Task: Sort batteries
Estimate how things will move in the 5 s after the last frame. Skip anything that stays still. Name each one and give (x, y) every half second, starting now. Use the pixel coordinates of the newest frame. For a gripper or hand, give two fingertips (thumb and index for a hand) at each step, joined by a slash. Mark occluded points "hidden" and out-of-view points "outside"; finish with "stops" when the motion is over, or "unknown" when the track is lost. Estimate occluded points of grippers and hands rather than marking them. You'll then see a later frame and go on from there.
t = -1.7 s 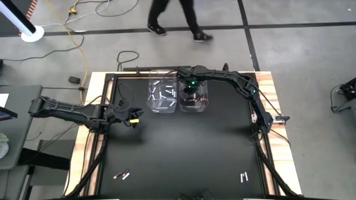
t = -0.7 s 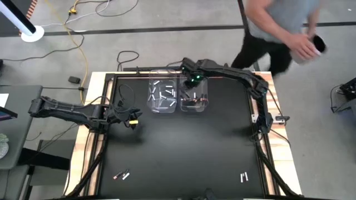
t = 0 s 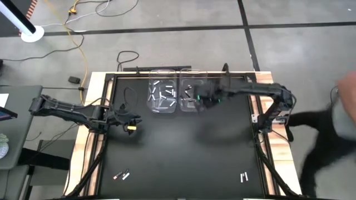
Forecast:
robot's right gripper: (207, 104)/(211, 102) (223, 152)/(228, 151) (242, 173)/(247, 173) (250, 178)/(254, 176) (249, 176)/(253, 175) (246, 181)/(249, 179) (247, 180)/(250, 177) (250, 180)/(251, 176) (253, 181)/(254, 177) (254, 181)/(255, 177) (246, 182)/(249, 179)

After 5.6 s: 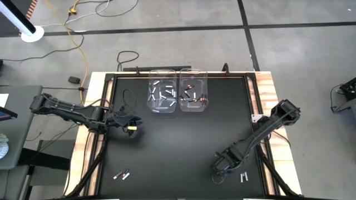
hand on the left: outside outside outside outside (338, 192)/(335, 196) (287, 61)/(283, 69) (242, 34)/(243, 41) (206, 30)/(211, 33) outside outside outside
robot's right gripper: (231, 172)/(234, 169) (221, 162)/(224, 160) (242, 183)/(246, 181) (241, 183)/(245, 182) (240, 181)/(244, 180) (238, 180)/(243, 179) (237, 181)/(241, 180) (235, 182)/(239, 181) (232, 178)/(232, 178) (213, 161)/(213, 161) (180, 130)/(181, 130)

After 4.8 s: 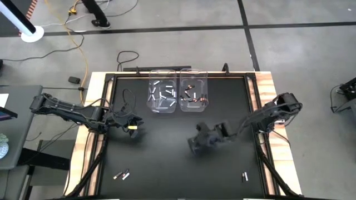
robot's left gripper: (143, 120)/(144, 123) (143, 120)/(144, 123) (143, 118)/(144, 121) (143, 118)/(144, 121) (143, 118)/(144, 121) (143, 118)/(144, 121) (143, 118)/(144, 121) (139, 120)/(141, 123) (141, 120)/(142, 123) (148, 127)/(149, 130) (153, 137)/(153, 140)
robot's right gripper: (192, 145)/(192, 145) (173, 102)/(173, 102) (162, 86)/(163, 86) (166, 96)/(166, 96) (164, 97)/(165, 96) (164, 97)/(166, 94) (179, 90)/(181, 87) (201, 124)/(204, 122) (225, 167)/(229, 166) (240, 181)/(244, 181) (243, 181)/(247, 180)

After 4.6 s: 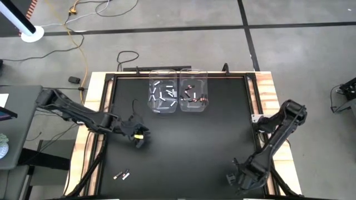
robot's left gripper: (149, 130)/(150, 133) (153, 137)/(154, 141) stops
robot's right gripper: (242, 181)/(246, 181) (243, 180)/(247, 180) (242, 179)/(245, 178) (240, 180)/(243, 179) (239, 179)/(241, 179) (238, 177)/(240, 177) (226, 163)/(228, 163) (221, 156)/(224, 156) (222, 159)/(226, 158) (226, 168)/(230, 167) (223, 165)/(227, 164)

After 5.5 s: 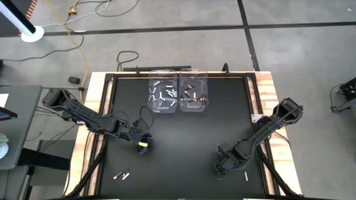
robot's left gripper: (153, 138)/(153, 141) (153, 138)/(153, 141) (153, 138)/(153, 141) (154, 134)/(154, 138) (151, 129)/(152, 133) (151, 121)/(153, 124) (151, 118)/(154, 121) (151, 119)/(154, 120) (151, 119)/(154, 120) (152, 120)/(153, 122) (150, 129)/(151, 132)
robot's right gripper: (225, 166)/(229, 165) (226, 167)/(229, 166) (226, 166)/(226, 166) (212, 160)/(212, 160) (189, 133)/(189, 133) (188, 88)/(189, 88) (191, 90)/(191, 89) (192, 96)/(193, 94) (192, 96)/(195, 93) (195, 89)/(198, 87) (205, 95)/(209, 92)

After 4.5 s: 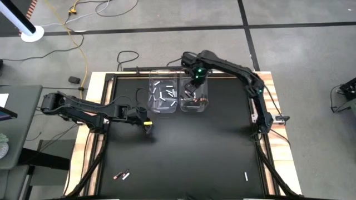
white battery: (246, 176) (246, 176) (246, 176) hidden hidden hidden hidden hidden hidden hidden (241, 164)
robot's left gripper: (152, 120)/(153, 122) (150, 129)/(151, 132) (149, 132)/(150, 135) (153, 132)/(154, 135) stops
robot's right gripper: (195, 89)/(198, 87) (205, 95)/(209, 92) (223, 138)/(228, 137) (236, 168)/(240, 167) (244, 175)/(248, 174) (243, 184)/(248, 183) (242, 180)/(244, 180) (238, 176)/(239, 176) (229, 173)/(229, 172) (226, 169)/(228, 167) (229, 163)/(232, 158)

